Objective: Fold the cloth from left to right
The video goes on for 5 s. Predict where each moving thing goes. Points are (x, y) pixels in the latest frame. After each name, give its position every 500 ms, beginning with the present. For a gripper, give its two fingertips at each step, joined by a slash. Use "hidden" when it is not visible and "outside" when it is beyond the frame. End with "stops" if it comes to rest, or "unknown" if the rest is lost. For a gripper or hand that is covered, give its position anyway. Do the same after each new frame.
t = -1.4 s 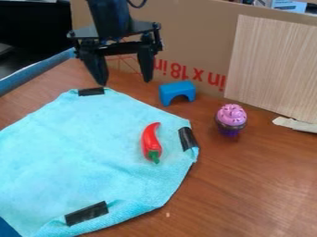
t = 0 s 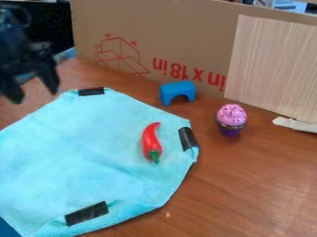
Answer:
turquoise cloth: (86, 158) (86, 158) (86, 158) (86, 158) (86, 158) (88, 158) (97, 161) (105, 164) (116, 161) (127, 160) (137, 158)
black robot gripper: (18, 103)/(54, 94) (3, 117)/(17, 106) outside outside outside outside outside (69, 147)/(74, 146) (108, 142)/(113, 142) (144, 134)/(149, 133) (166, 127)/(171, 126)

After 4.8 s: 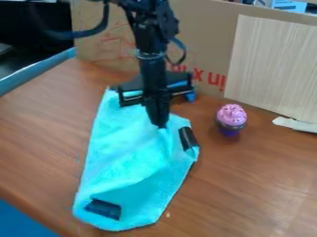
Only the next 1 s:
turquoise cloth: (134, 159) (138, 157) (139, 155)
black robot gripper: (159, 127)/(164, 127) (167, 129)/(176, 127) (161, 129)/(186, 123)

